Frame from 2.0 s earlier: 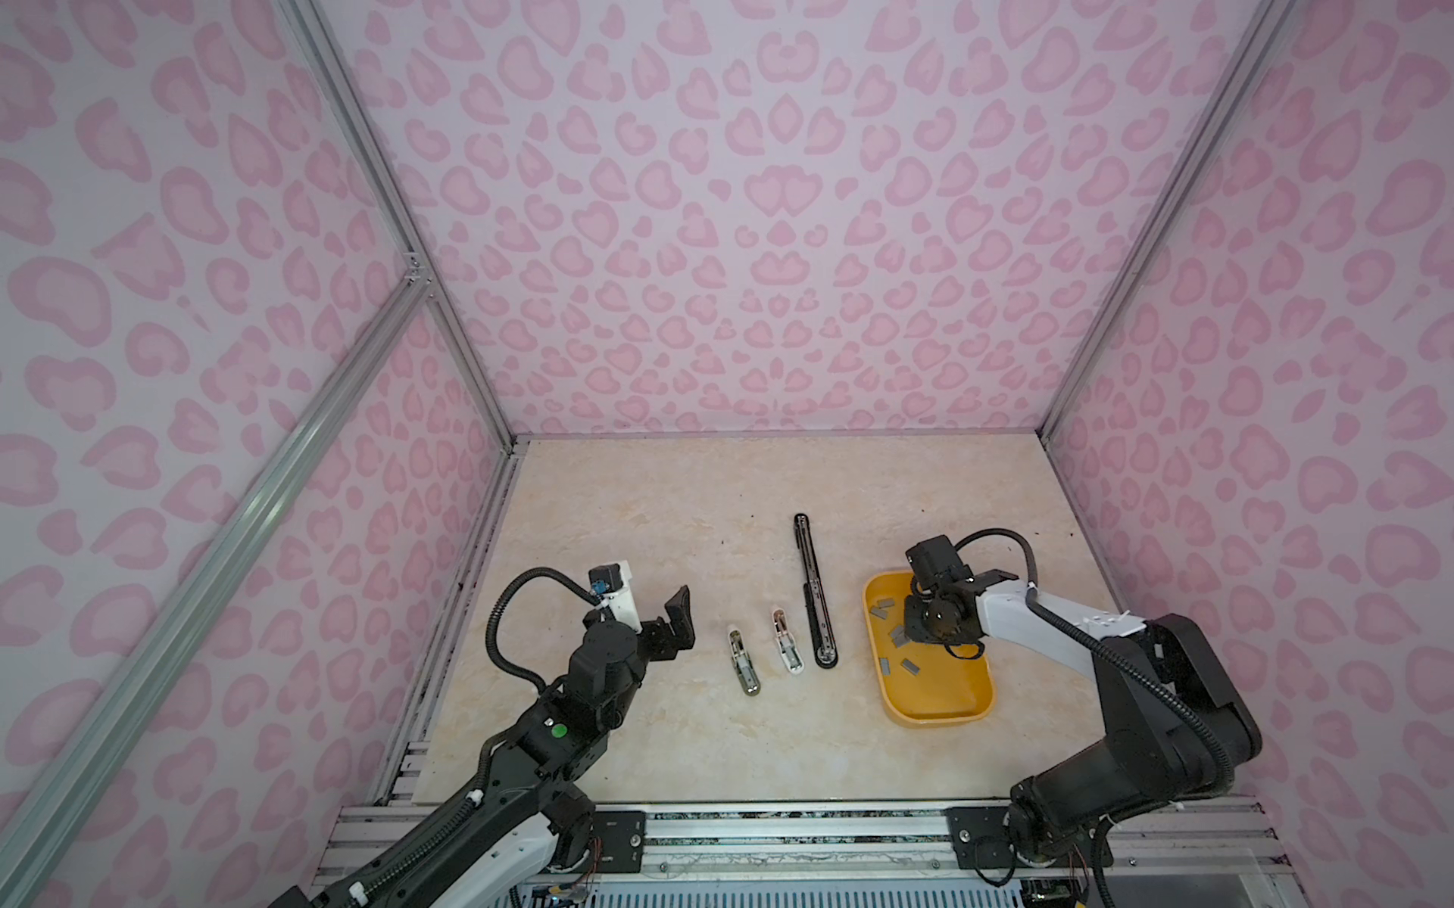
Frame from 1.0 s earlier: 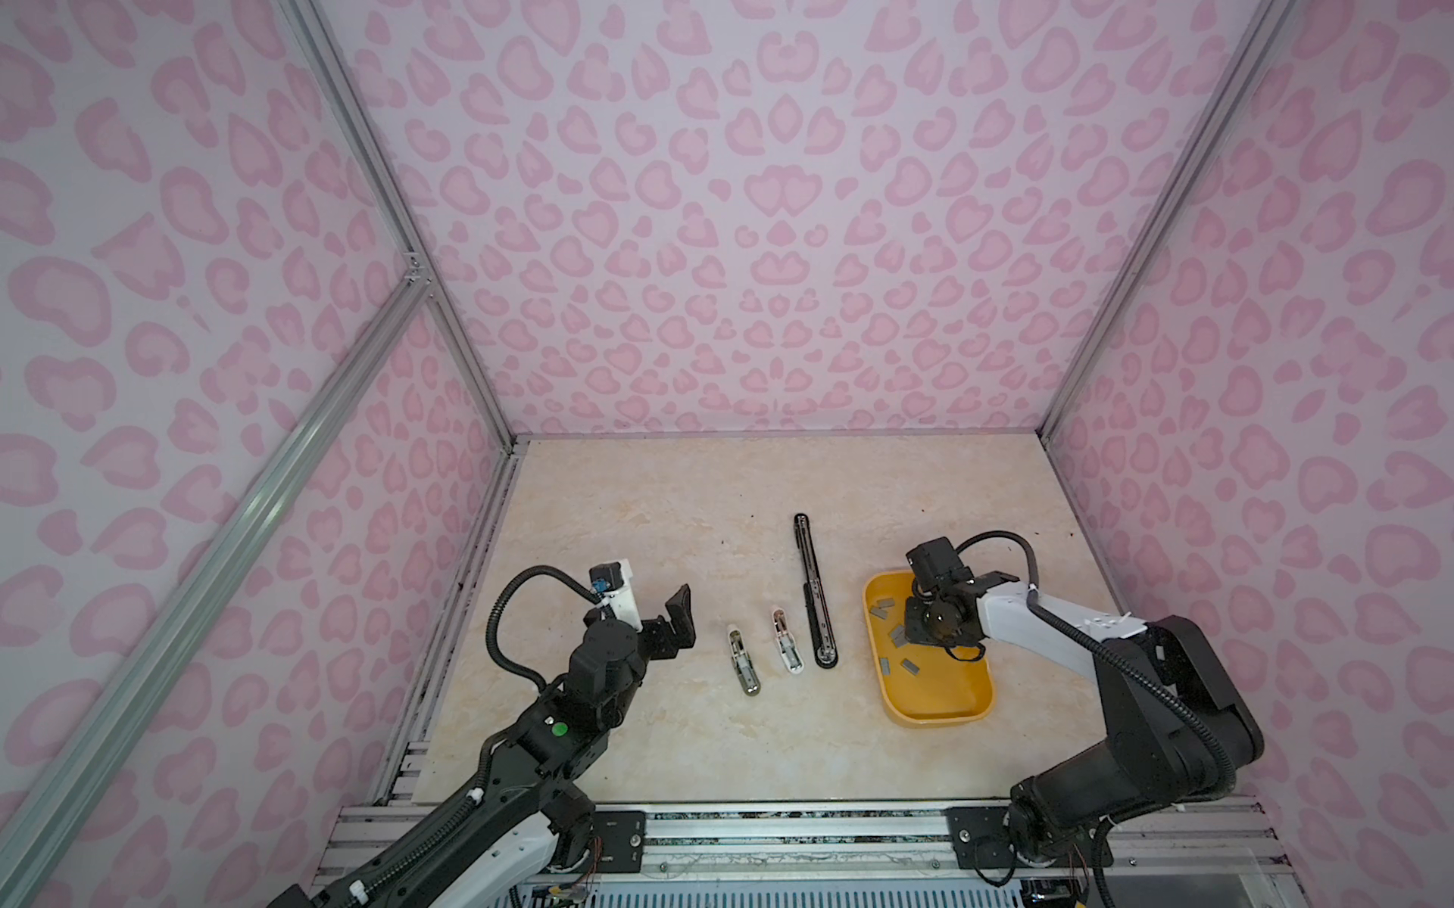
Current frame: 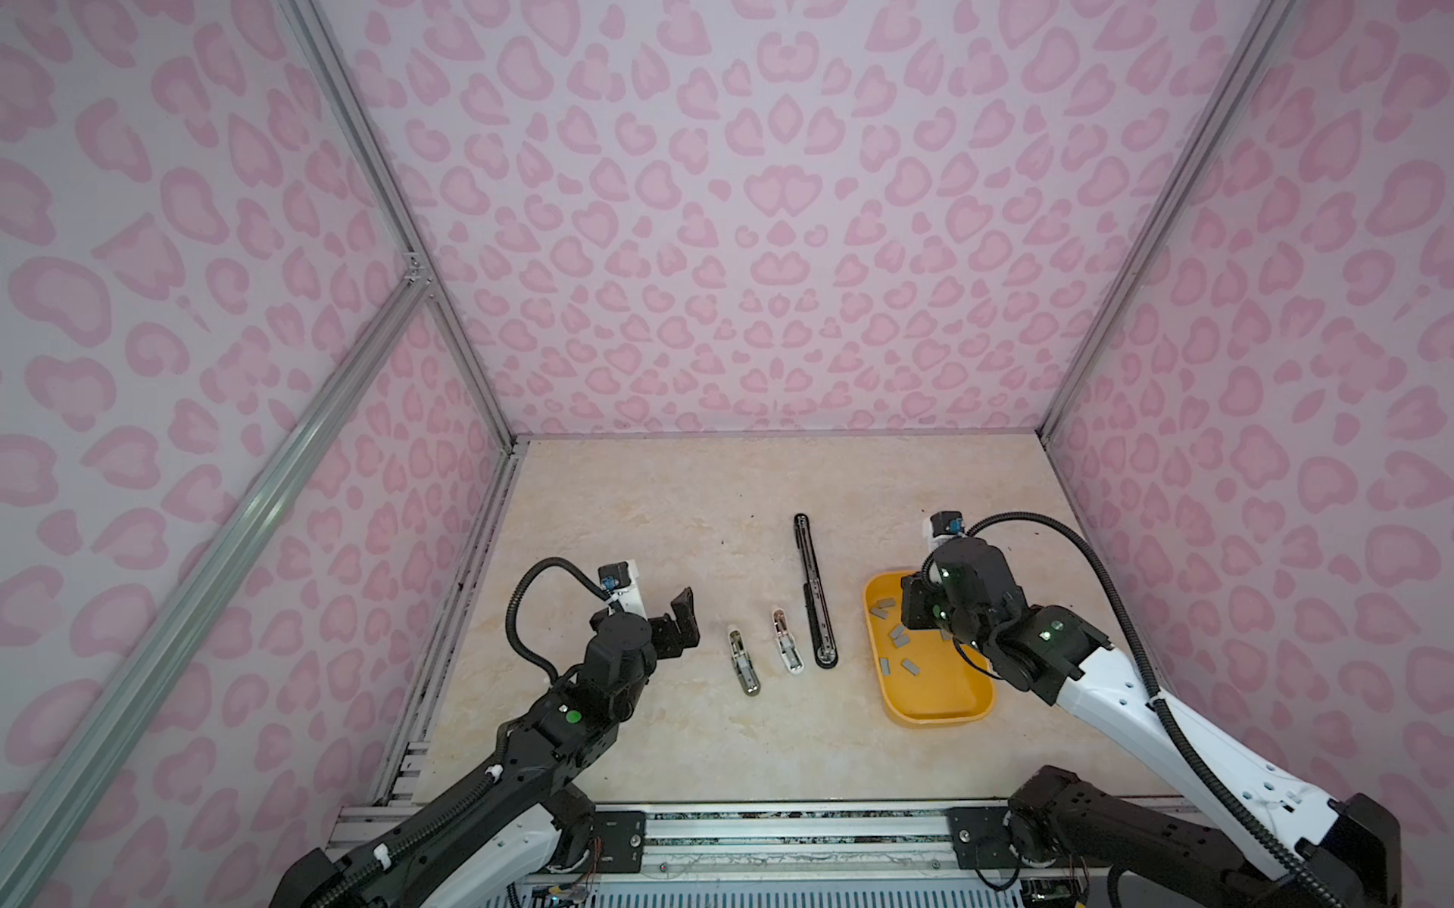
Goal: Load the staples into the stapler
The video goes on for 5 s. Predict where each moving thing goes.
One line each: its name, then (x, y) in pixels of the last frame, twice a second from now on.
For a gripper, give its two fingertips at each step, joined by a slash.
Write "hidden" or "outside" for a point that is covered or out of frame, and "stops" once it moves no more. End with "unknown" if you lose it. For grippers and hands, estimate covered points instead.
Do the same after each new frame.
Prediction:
robot's right gripper: (903, 581)/(908, 581) (845, 612)/(850, 611) (837, 614)/(841, 613) (823, 618)/(827, 617) (816, 604)/(820, 604) (822, 613)/(826, 612) stops

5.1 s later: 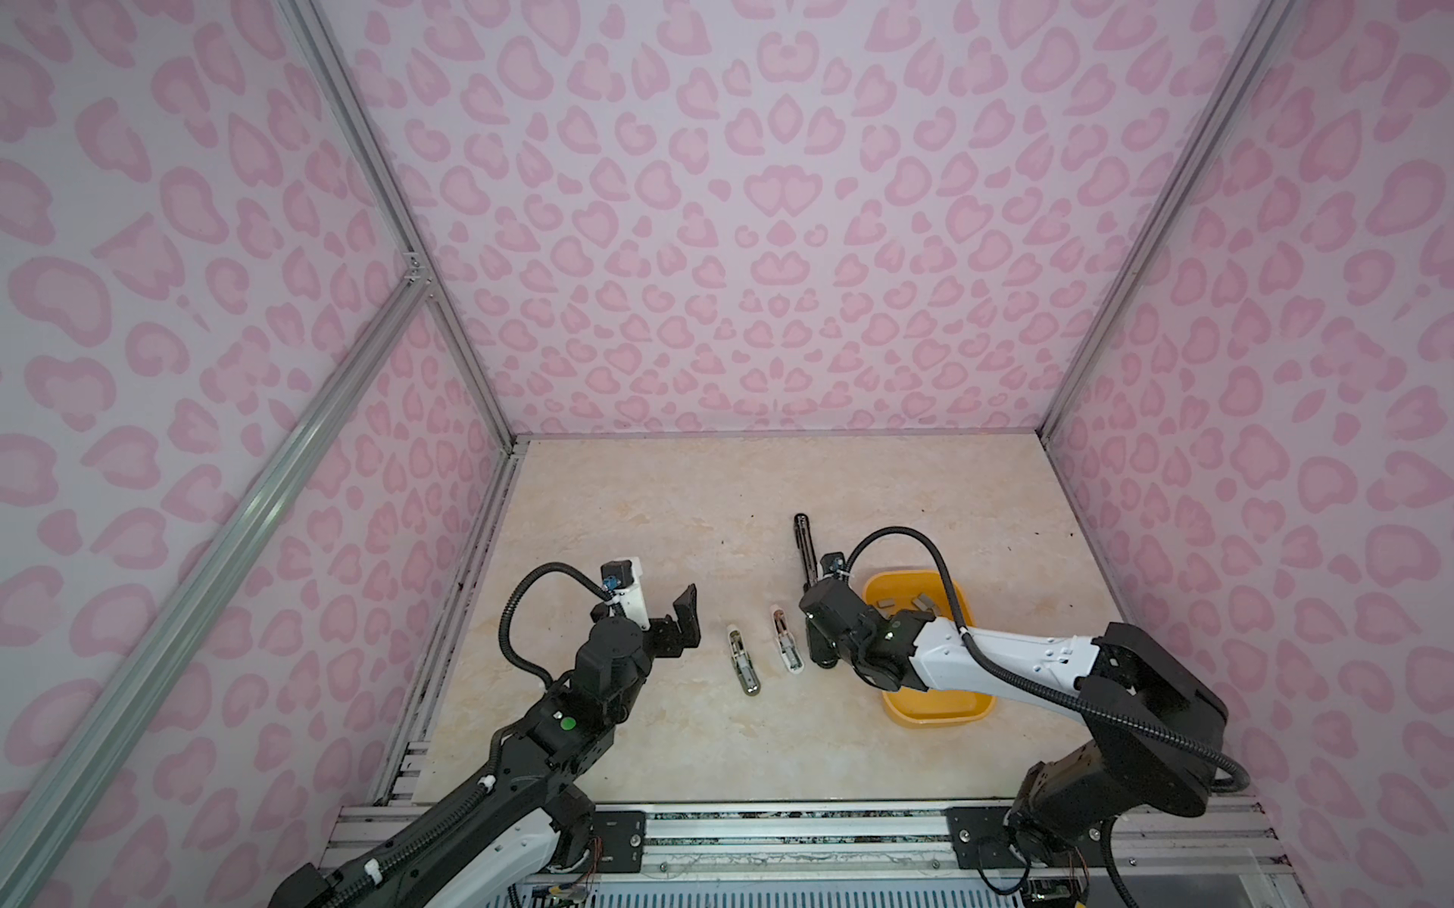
robot's right gripper: (821, 622)/(825, 621) (820, 623)/(824, 623) (822, 626)/(826, 625) (823, 628)/(827, 627) (824, 627)/(828, 626) (826, 624)/(830, 623) (826, 624)/(830, 623) (824, 625)/(832, 624) (825, 623)/(835, 622) (877, 593)/(885, 593) (917, 589)/(926, 590)

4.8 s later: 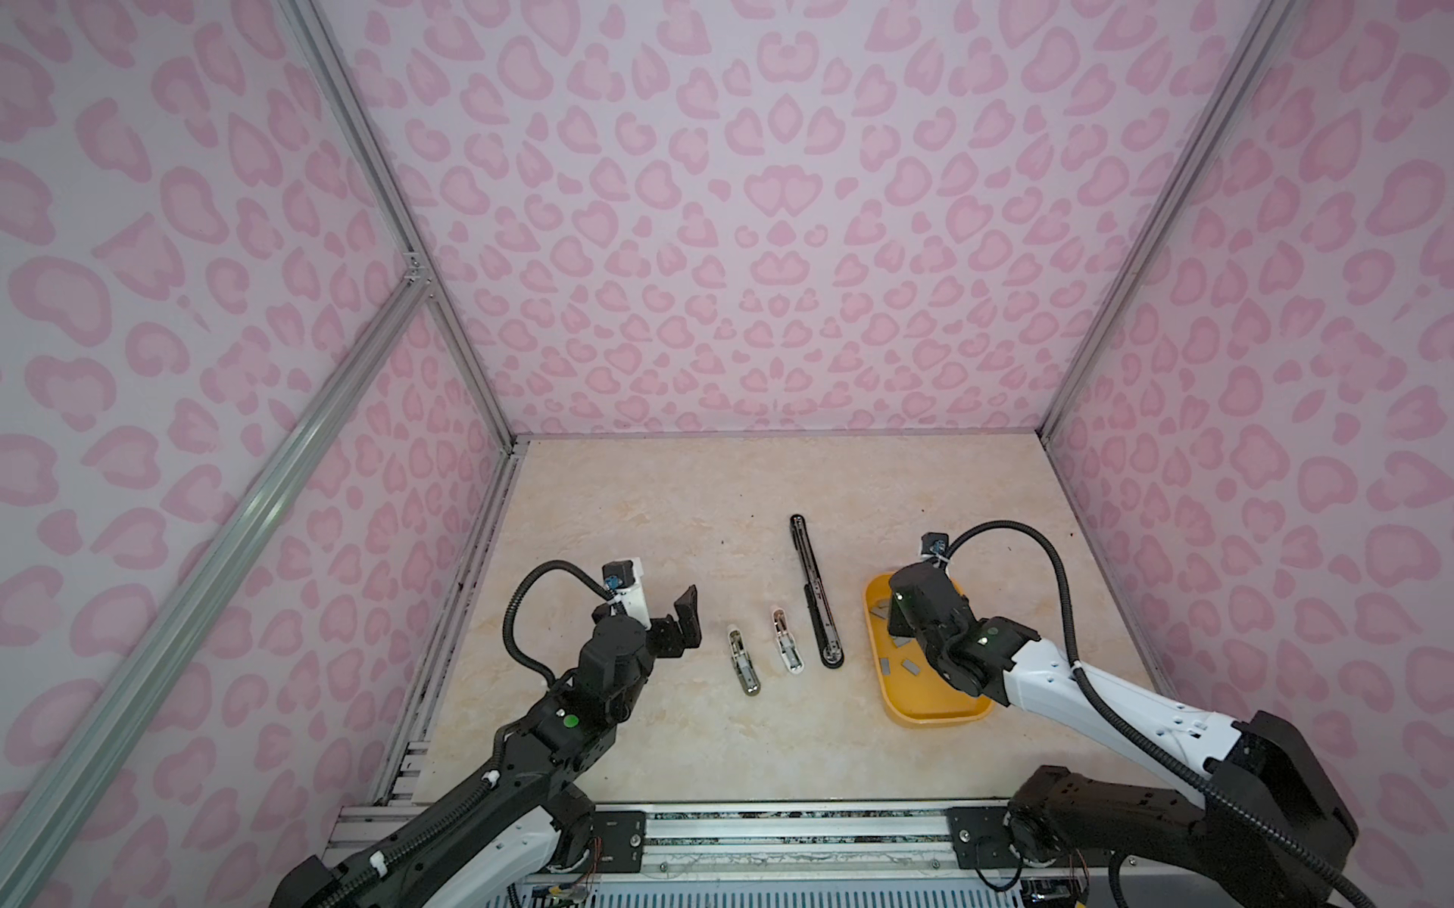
robot's right gripper: (908, 590)/(917, 591) (921, 591)/(931, 592) (919, 595)/(929, 597) (932, 603)/(941, 605) (934, 610)/(946, 613) (930, 614)/(948, 619) (929, 614)/(938, 617) (920, 616)/(932, 620) (922, 614)/(941, 619) (924, 615)/(933, 618) (914, 619)/(922, 621)

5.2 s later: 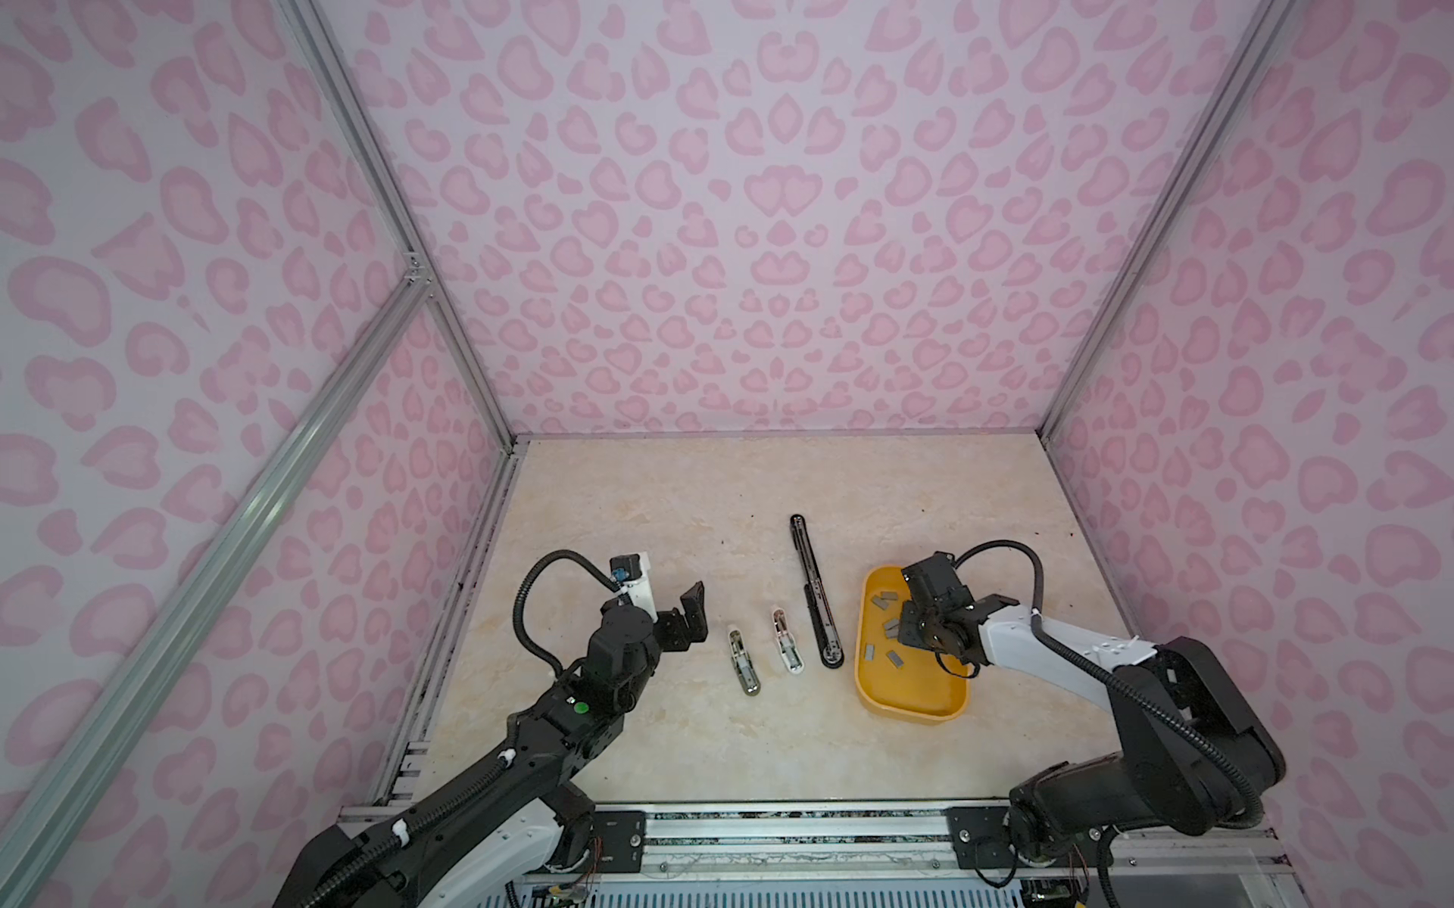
robot's right gripper: (915, 627)/(924, 629) (912, 626)/(927, 629) (914, 621)/(924, 623) (916, 620)/(921, 621) (913, 598)/(917, 599) (865, 578)/(869, 578) (813, 612)/(817, 611) (791, 642)/(795, 640) stops

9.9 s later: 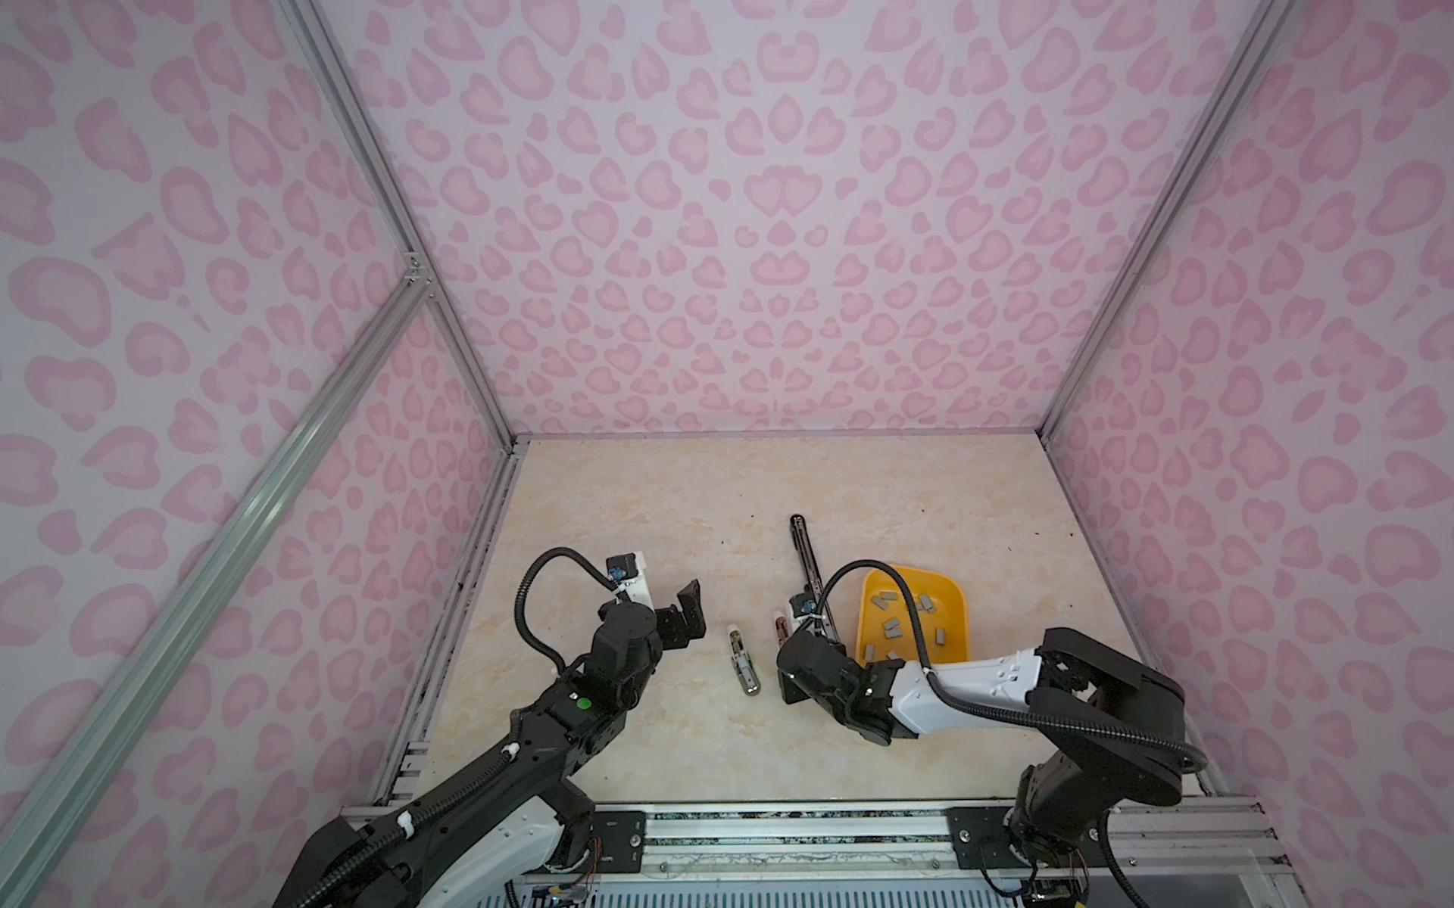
robot's left gripper: (641, 590)/(696, 583) (641, 589)/(696, 582) (641, 589)/(696, 582) (644, 581)/(700, 574) (685, 569)/(732, 554) (681, 572)/(728, 556) (661, 580)/(710, 564) (665, 586)/(719, 582) stops
robot's right gripper: (787, 653)/(791, 652) (784, 654)/(792, 651) (787, 650)/(802, 646) (846, 598)/(865, 595) (927, 612)/(946, 613) (905, 614)/(920, 615) (901, 598)/(918, 601) (900, 591)/(909, 592) (886, 620)/(902, 622) stops

